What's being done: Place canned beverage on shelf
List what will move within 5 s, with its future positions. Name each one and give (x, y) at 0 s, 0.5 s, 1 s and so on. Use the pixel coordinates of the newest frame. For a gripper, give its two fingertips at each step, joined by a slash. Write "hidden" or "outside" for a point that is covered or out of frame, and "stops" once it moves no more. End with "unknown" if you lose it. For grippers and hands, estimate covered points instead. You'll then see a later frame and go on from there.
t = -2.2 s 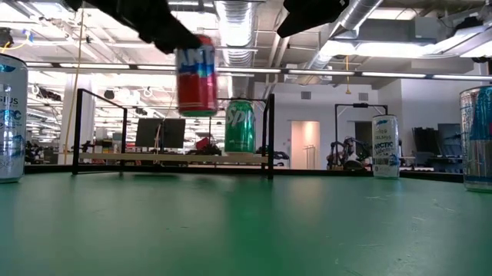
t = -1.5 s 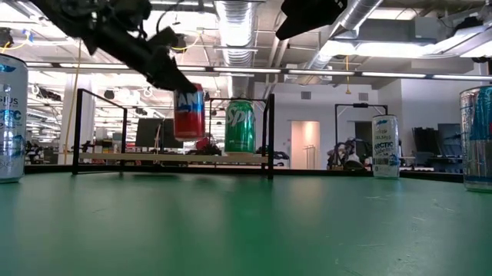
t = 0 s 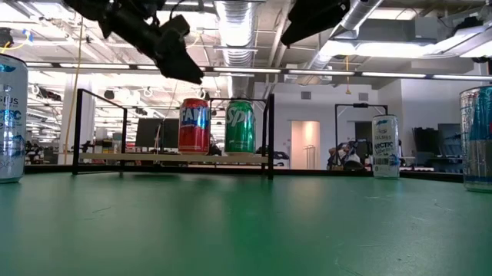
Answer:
red Fanta can: (194, 126) (194, 126) (194, 126) (195, 128) (197, 129) (198, 130) (200, 131) stops
robot's left gripper: (201, 80)/(204, 74) (196, 85)/(195, 85) (194, 112)/(194, 112) (192, 120)/(192, 120) (194, 122)/(194, 122) (193, 144)/(193, 144) (194, 138)/(194, 138) (195, 136)/(195, 136) (194, 136)/(194, 136) (197, 134)/(197, 134) (203, 130)/(203, 130)
robot's right gripper: (290, 22)/(284, 45) (287, 29)/(282, 49) (288, 29)/(283, 49) (289, 30)/(284, 50) stops

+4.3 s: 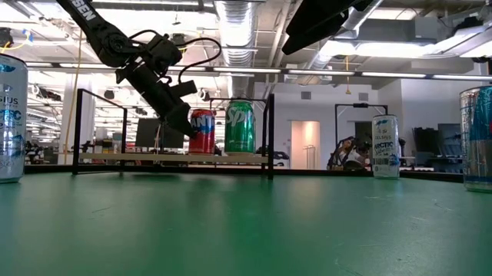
robot's left gripper: (195, 135)/(195, 135) (198, 133)/(198, 133) (214, 110)/(214, 110) (187, 45)/(187, 45) (141, 27)/(141, 27) (134, 4)/(134, 4) (135, 1)/outside outside (134, 2)/outside (127, 14)/(118, 2) (130, 30)/(122, 19)
robot's right gripper: (289, 34)/(286, 53) (289, 34)/(286, 53) (291, 35)/(287, 54) (287, 32)/(287, 55) outside outside outside outside outside outside outside

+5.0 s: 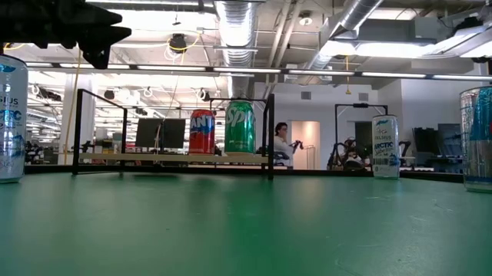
red Fanta can: hidden hidden hidden hidden hidden hidden hidden hidden hidden (358, 84) (320, 107)
robot's left gripper: (130, 30)/(122, 19) (130, 25)/(122, 14) (129, 18)/(120, 6) (129, 19)/(121, 7) (131, 22)/(124, 10) (131, 22)/(124, 10) (130, 20)/(123, 8) (128, 17)/(119, 5) (126, 21)/(117, 9) (123, 18)/(113, 6) (127, 26)/(119, 14)
robot's right gripper: outside outside outside outside outside outside outside outside outside (351, 51)/(365, 70) (266, 76)/(277, 91)

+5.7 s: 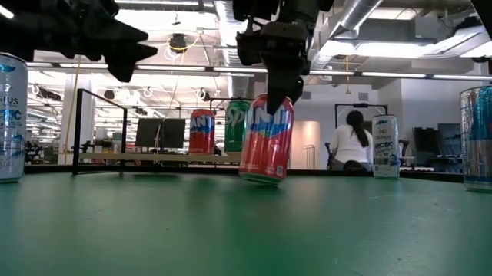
robot's left gripper: (156, 49)/(148, 37) (165, 49)/(152, 31) (190, 36)/(176, 17) (244, 60)/(234, 46) (274, 91)/(269, 80) (278, 85)/(277, 74) (280, 75)/(279, 64) (279, 85)/(280, 68) (276, 96)/(278, 83) (270, 107)/(273, 94) (279, 119)/(282, 108)
robot's right gripper: (270, 112)/(275, 124) (269, 100)/(274, 116) (314, 69)/(314, 81) (360, 46)/(364, 65) (365, 48)/(366, 65) stops

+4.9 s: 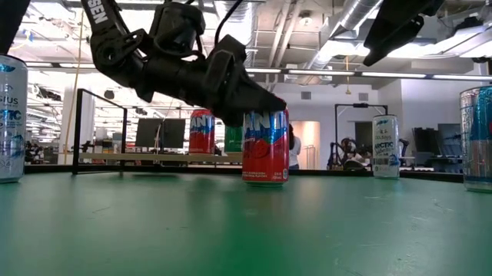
red Fanta can: (265, 141) (262, 140) (214, 79) (191, 102) (194, 123) stops
robot's left gripper: (279, 119)/(282, 108) (277, 113)/(279, 104) (230, 38)/(228, 26) (199, 84)/(203, 79) (204, 109)/(209, 103) (205, 111)/(210, 107) (204, 112)/(211, 106) (203, 88)/(210, 80) (195, 24)/outside outside (148, 4)/outside
robot's right gripper: (364, 48)/(365, 65) (364, 48)/(365, 66) (358, 50)/(362, 67) (356, 52)/(360, 68) (353, 48)/(358, 66) (356, 49)/(359, 67) (356, 49)/(359, 67) (356, 49)/(359, 67) (355, 49)/(359, 67) (351, 46)/(356, 65) (426, 27)/(448, 42)

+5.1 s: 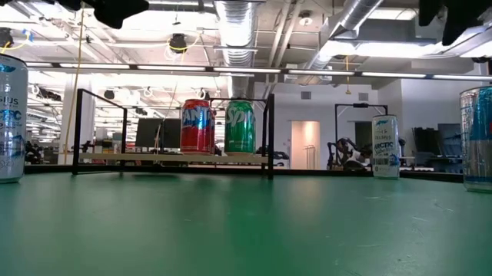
blue and silver Red Bull can: (483, 138) (483, 138) (483, 138) (483, 138) (460, 121) (411, 92) (286, 40) (184, 23) (193, 56) (201, 92) (209, 133)
robot's left gripper: (148, 3)/outside (147, 5)/outside (148, 3)/outside (148, 2)/outside (148, 2)/outside (147, 10)/outside (147, 29)/(121, 4) (146, 31)/(120, 8) (148, 41)/(139, 21) (149, 42)/(146, 22) (161, 51)/(165, 34)
robot's right gripper: (427, 31)/(451, 46) (453, 79)/(489, 77) (468, 101)/outside (468, 106)/outside (477, 103)/outside (408, 56)/(427, 67) outside/(303, 20) outside/(208, 15) (184, 29)/(191, 42) (202, 58)/(203, 70) (213, 102)/(211, 110)

